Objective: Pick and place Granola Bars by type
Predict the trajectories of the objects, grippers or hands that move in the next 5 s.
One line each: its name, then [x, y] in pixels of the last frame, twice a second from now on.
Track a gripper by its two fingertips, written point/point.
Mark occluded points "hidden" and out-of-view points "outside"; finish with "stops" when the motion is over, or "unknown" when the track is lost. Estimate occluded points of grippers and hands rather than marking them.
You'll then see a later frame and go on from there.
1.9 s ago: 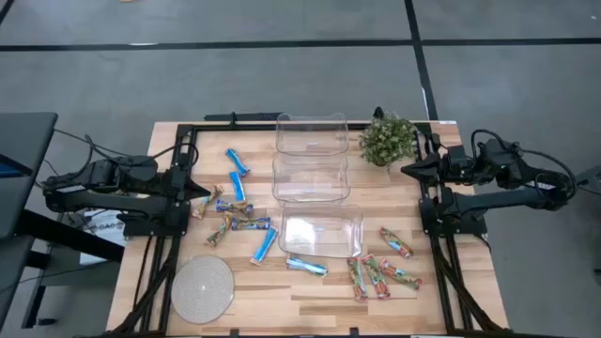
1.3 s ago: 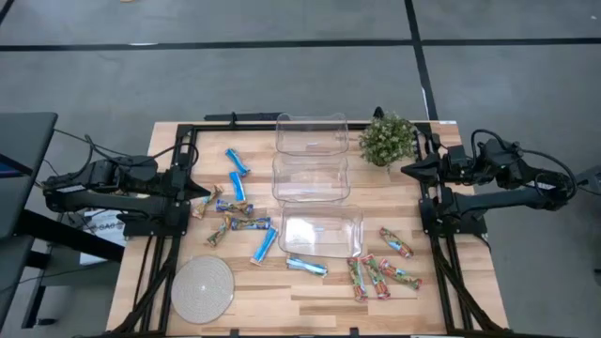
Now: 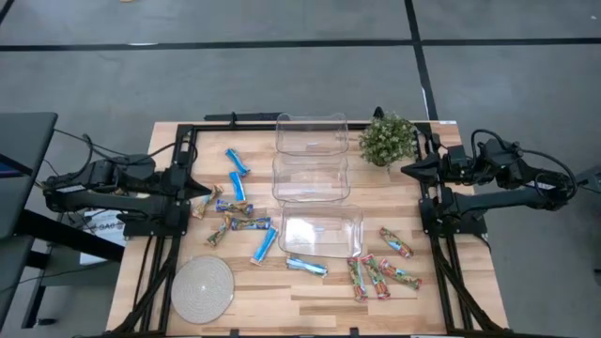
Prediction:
robot's left gripper: [214, 191]/[214, 191] [216, 180]/[216, 180] [226, 179]/[226, 179] [232, 175]/[233, 176] [234, 173]/[239, 176] [232, 163]/[238, 166] [229, 156]/[234, 157] [226, 155]/[232, 152] [234, 162]/[240, 159] [231, 161]/[237, 158] [236, 167]/[242, 164]

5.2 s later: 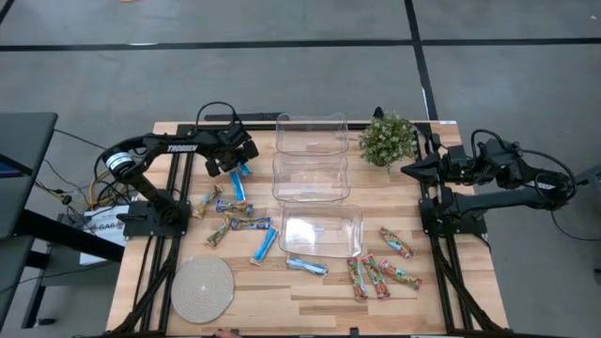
light blue granola bar: [239, 162] [239, 161] [245, 155] [254, 141] [265, 130] [271, 127] [276, 129] [283, 140] [291, 152] [293, 163] [293, 172]
robot's left gripper: [236, 165]/[242, 163] [240, 164]/[241, 164] [247, 157]/[248, 157] [257, 142]/[257, 141] [270, 123]/[270, 122] [273, 121]/[274, 120] [278, 130]/[278, 130] [282, 140]/[283, 140] [293, 154]/[293, 155] [295, 168]/[295, 169] [293, 174]/[294, 175]

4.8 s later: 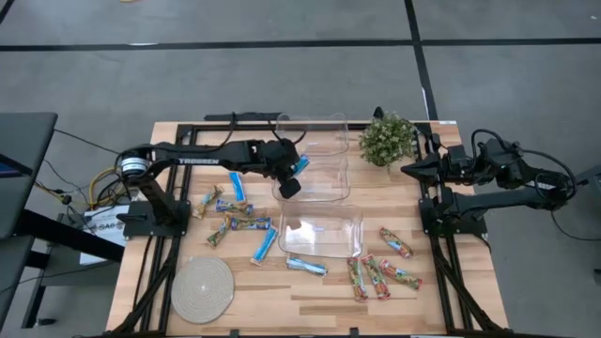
light blue granola bar: [294, 170] [291, 175] [288, 180] stops
robot's left gripper: [293, 171]/[294, 172] [292, 173]/[293, 174] [291, 176]/[293, 177] [292, 174]/[294, 175] [292, 163]/[294, 165] [272, 180]/[273, 183] [254, 201]/[254, 204] [246, 209]/[246, 213] [250, 217]/[249, 226] [253, 220]/[252, 229] [255, 218]/[254, 227]

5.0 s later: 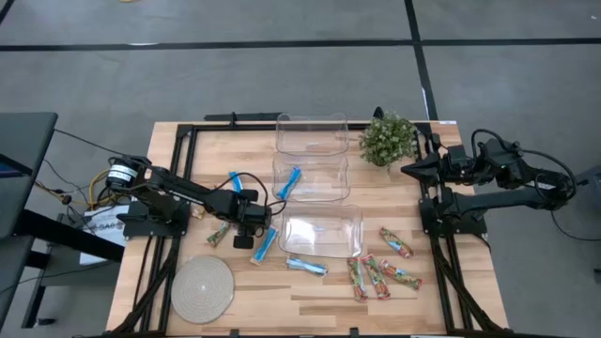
dark blue granola bar: [251, 223] [252, 223] [254, 218] [258, 207] [267, 187] [276, 170] [279, 165] [288, 158] [299, 160] [304, 162] [302, 172]
robot's left gripper: [255, 218]/[254, 227] [255, 222]/[255, 223] [259, 220]/[259, 222] [259, 208]/[259, 209] [266, 187]/[266, 187] [278, 166]/[278, 167] [277, 164]/[278, 165] [289, 157]/[290, 158] [306, 160]/[307, 161] [306, 162]/[306, 162] [305, 171]/[306, 171]

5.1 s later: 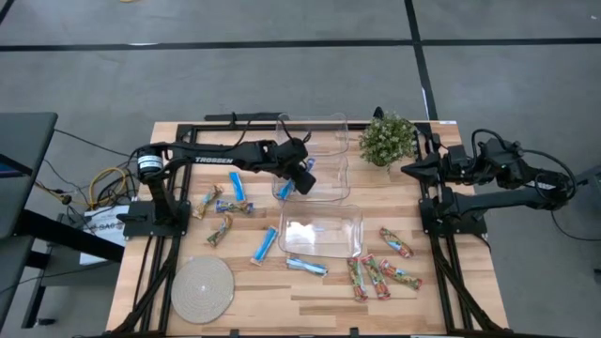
dark blue granola bar: [301, 175] [302, 183] [302, 183] [306, 189] stops
robot's left gripper: [305, 173]/[306, 174] [305, 181]/[306, 182] [305, 180]/[307, 182] [307, 182]/[310, 185] [307, 171]/[310, 174] [288, 170]/[291, 174] [258, 180]/[260, 186] [242, 187]/[243, 193] [228, 189]/[229, 195] [225, 207]/[226, 212] [229, 207]/[230, 212]

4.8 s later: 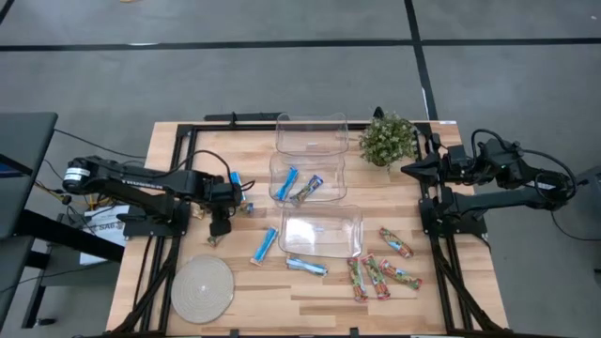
dark blue granola bar: [235, 207] [235, 207] [235, 207] [235, 207] [235, 207] [235, 208] [236, 209] [245, 204] [255, 186] [261, 161] [276, 153]
robot's left gripper: [228, 210]/[229, 215] [229, 205]/[230, 212] [234, 200]/[236, 209] [234, 199]/[235, 208] [235, 201]/[235, 210] [235, 204]/[235, 211] [236, 209]/[236, 210] [246, 206]/[247, 207] [256, 187]/[257, 188] [262, 153]/[263, 154] [273, 150]/[274, 150]

